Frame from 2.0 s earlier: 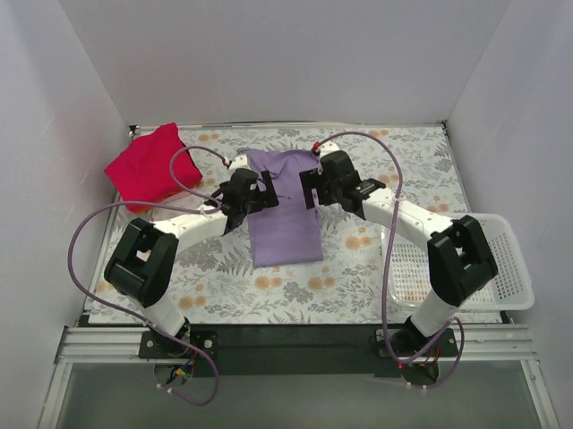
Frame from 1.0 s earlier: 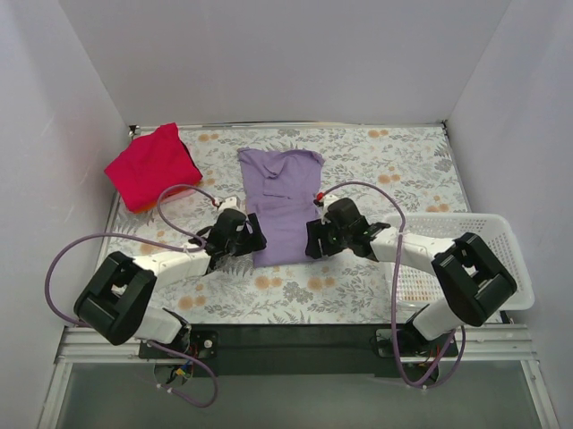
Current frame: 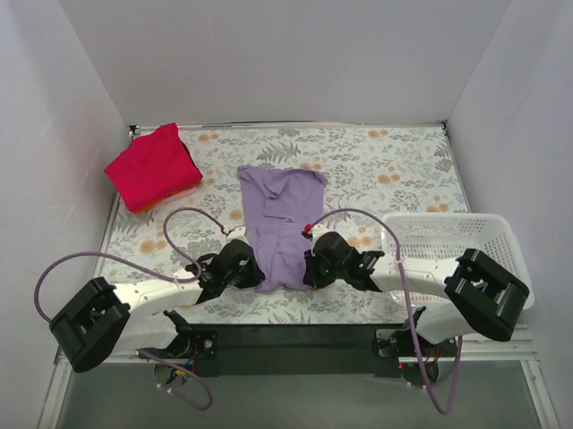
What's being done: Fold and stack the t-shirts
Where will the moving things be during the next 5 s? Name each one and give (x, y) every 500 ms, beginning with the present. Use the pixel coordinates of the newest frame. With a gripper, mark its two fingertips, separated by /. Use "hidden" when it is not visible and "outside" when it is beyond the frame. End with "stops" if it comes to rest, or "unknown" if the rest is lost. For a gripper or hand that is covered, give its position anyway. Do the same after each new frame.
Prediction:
purple t-shirt: (282, 226) (289, 243) (292, 249) stops
robot's left gripper: (261, 276)/(264, 276) (259, 294)/(261, 293) (253, 295)/(283, 290) (269, 261)/(302, 262) (295, 260)/(326, 264) (299, 262)/(329, 264) (298, 263)/(328, 264) (297, 264)/(326, 265) (294, 269)/(322, 271) stops
robot's right gripper: (304, 280)/(305, 279) (306, 304)/(307, 303) (308, 307)/(332, 296) (321, 228)/(350, 221) (332, 207)/(350, 203) (337, 200)/(349, 196) (334, 197)/(343, 194) (340, 193)/(342, 192) (331, 177)/(332, 176) (335, 172)/(346, 163) (340, 173)/(356, 163)

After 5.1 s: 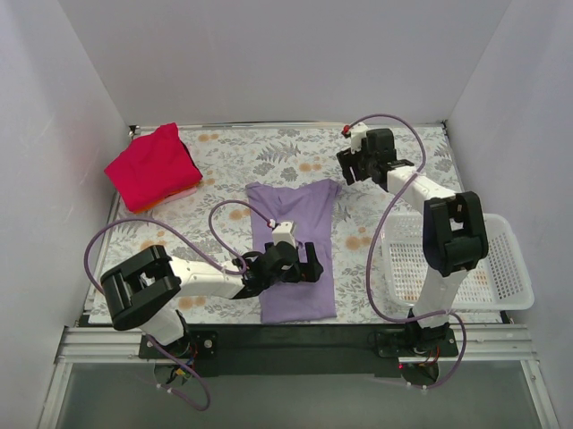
robot's left gripper: (294, 269)/(322, 270) (287, 240)/(319, 243) (222, 208)/(247, 200) (231, 199)/(252, 192) (242, 194)/(255, 189) (249, 188)/(252, 187) (254, 183)/(257, 183) (236, 180)/(258, 171) (241, 205)/(269, 200) (244, 269)/(272, 265) (247, 315)/(274, 312)
robot's right gripper: (343, 174)/(360, 165) (337, 190)/(355, 183) (309, 242)/(326, 231) (296, 279)/(311, 266) (287, 293)/(301, 279) (282, 292)/(296, 278) (283, 292)/(297, 280) (286, 297)/(301, 283) (296, 286)/(313, 272) (319, 305)/(337, 296) (322, 317)/(339, 310)

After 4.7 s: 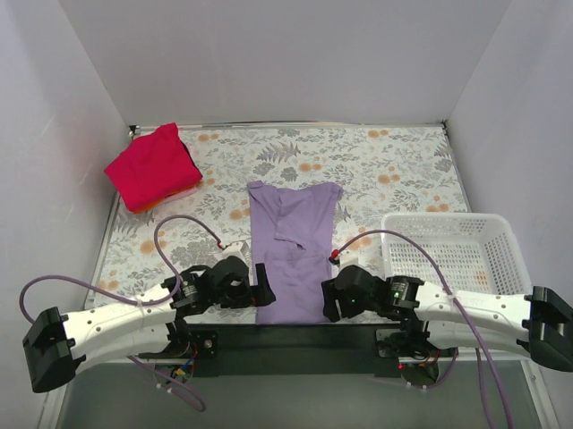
purple t-shirt: (293, 253) (293, 253) (293, 253) (293, 252) (292, 246) (292, 231) (290, 222) (290, 217) (292, 213) (291, 210) (290, 208)
robot's left gripper: (246, 299)/(274, 296) (249, 321)/(274, 319) (256, 324)/(272, 322) (262, 322)/(267, 322) (265, 313)/(269, 313) (270, 278)/(273, 277) (267, 230)/(271, 229) (267, 205)/(270, 204) (264, 194)/(267, 194) (255, 175)/(276, 168) (237, 188)/(262, 179)
robot's right gripper: (324, 312)/(342, 304) (319, 319)/(335, 313) (317, 321)/(329, 317) (318, 319)/(326, 316) (323, 311)/(325, 310) (320, 272)/(322, 271) (319, 229)/(321, 228) (317, 201)/(319, 201) (312, 192)/(314, 191) (303, 174)/(329, 168) (318, 178)/(345, 170)

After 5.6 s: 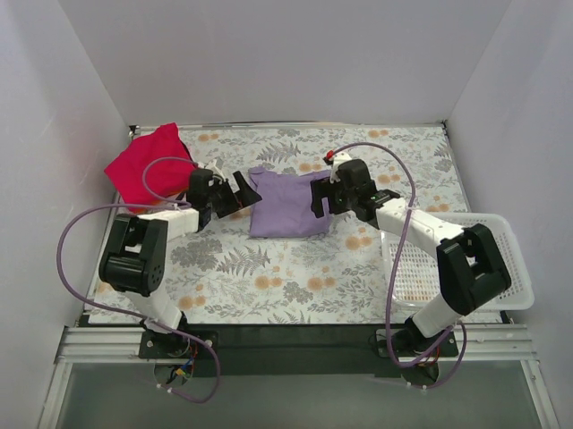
purple t-shirt: (289, 205) (289, 205) (289, 205) (290, 205) (286, 202) (263, 182) (240, 161) (216, 144) (193, 133) (170, 121) (156, 123)
robot's left gripper: (240, 207)/(261, 197) (245, 211)/(264, 200) (250, 208)/(268, 198) (268, 208)/(285, 200) (280, 210)/(282, 209) (268, 191)/(271, 190) (233, 158)/(236, 157) (206, 135)/(209, 134) (180, 101)/(183, 100) (141, 100)/(144, 99) (145, 122)/(148, 120)
robot's right gripper: (312, 207)/(336, 199) (312, 211)/(335, 203) (310, 213)/(333, 206) (306, 215)/(329, 208) (305, 213)/(327, 206) (316, 223)/(339, 216) (322, 222)/(345, 214) (322, 222)/(346, 214) (321, 223)/(344, 214) (317, 224)/(340, 216) (309, 228)/(331, 218)

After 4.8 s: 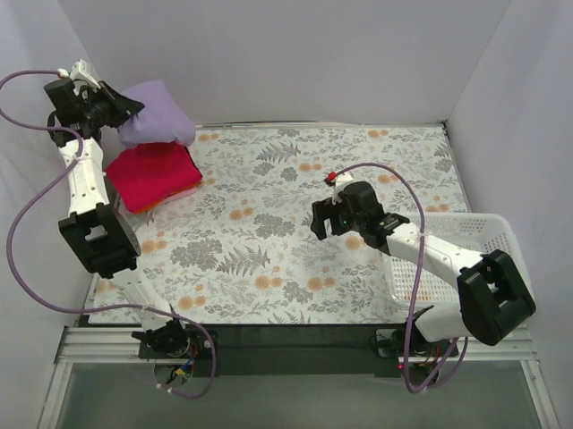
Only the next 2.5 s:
purple t-shirt: (156, 114) (157, 135) (158, 155) (158, 164) stops
robot's left gripper: (140, 106)/(143, 104) (147, 145)/(149, 143) (139, 177)/(142, 174) (126, 184)/(147, 160) (142, 167)/(171, 145) (183, 188)/(215, 175)
robot's right gripper: (311, 227)/(333, 217) (305, 231)/(327, 220) (304, 233)/(325, 221) (303, 229)/(326, 217) (311, 223)/(340, 209) (344, 197)/(379, 190)

